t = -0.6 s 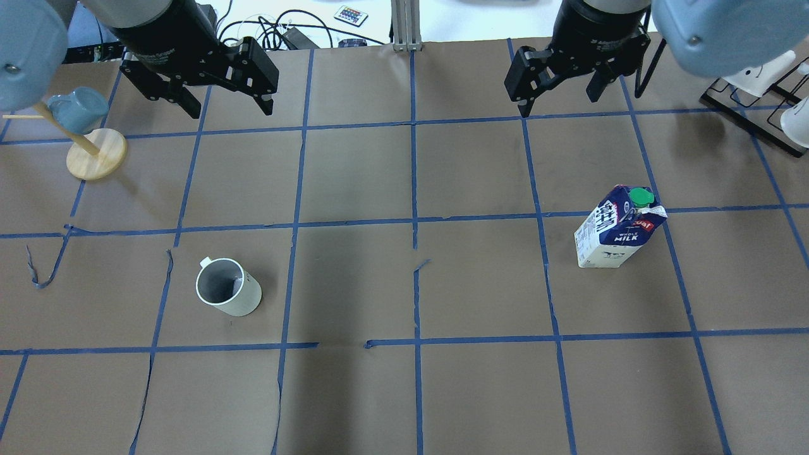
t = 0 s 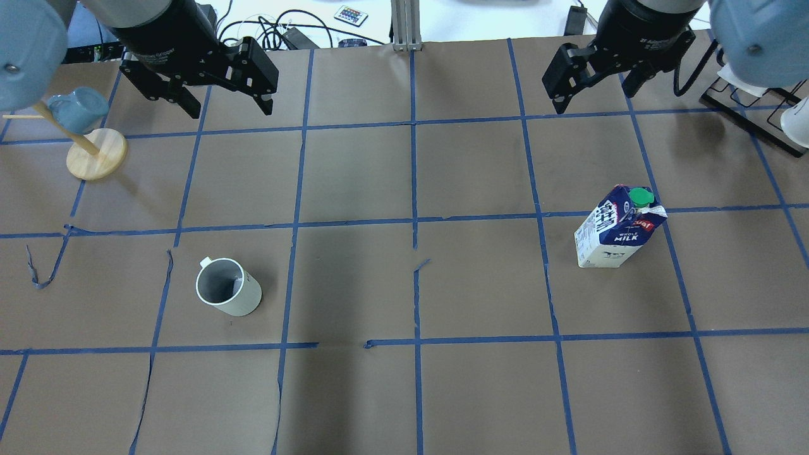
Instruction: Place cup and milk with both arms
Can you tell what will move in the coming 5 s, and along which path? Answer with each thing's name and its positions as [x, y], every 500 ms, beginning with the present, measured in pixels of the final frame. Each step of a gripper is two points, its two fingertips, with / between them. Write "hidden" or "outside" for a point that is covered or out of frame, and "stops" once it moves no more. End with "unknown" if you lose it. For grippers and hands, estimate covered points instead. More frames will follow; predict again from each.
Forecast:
white mug: [229, 286] [229, 286] [229, 286] [229, 286] [229, 286] [229, 286] [231, 281] [241, 256] [295, 183] [371, 173] [385, 175]
robot's left gripper: [200, 113]/[267, 108] [200, 113]/[266, 109] [200, 116]/[266, 111] [206, 159]/[270, 155] [210, 243]/[261, 245] [218, 286]/[262, 289] [240, 290]/[248, 291] [256, 255]/[259, 255] [309, 178]/[311, 177] [391, 165]/[393, 164] [426, 177]/[428, 176]
robot's right gripper: [559, 108]/[623, 94] [561, 108]/[625, 95] [561, 109]/[625, 95] [562, 115]/[626, 102] [579, 120]/[641, 109] [608, 148]/[666, 137] [609, 195]/[661, 185] [613, 211]/[662, 203] [609, 217]/[656, 211] [615, 218]/[648, 215] [621, 211]/[644, 208]

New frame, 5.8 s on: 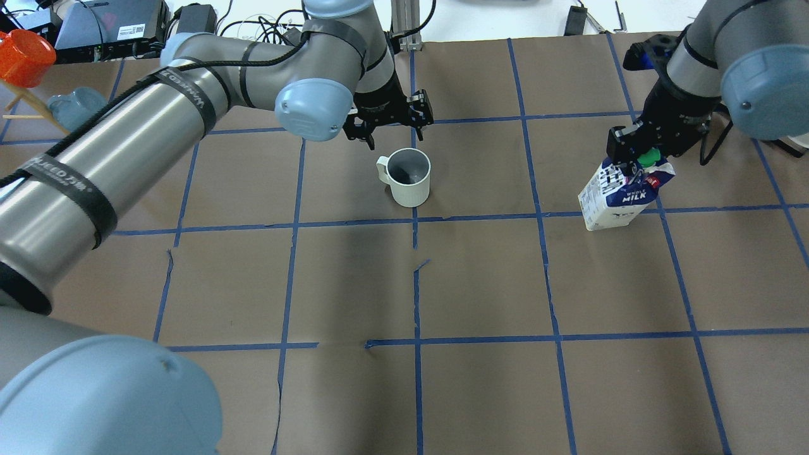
blue and white milk carton: [623, 191] [557, 164] [490, 137] [454, 146] [456, 162] stops
robot's left gripper: [372, 144]/[415, 135] [309, 171]/[364, 170] [268, 203]/[334, 204] [201, 147]/[267, 151] [168, 138]/[235, 138] [160, 145]/[229, 139] stops
robot's right gripper: [620, 170]/[635, 168] [545, 116]/[559, 116] [482, 101]/[495, 103] [449, 126]/[461, 126] [451, 144]/[463, 144] [446, 146]/[458, 146] [437, 146]/[462, 146] [429, 102]/[480, 102] [508, 62]/[567, 54] [546, 115]/[608, 101] [545, 123]/[608, 108]

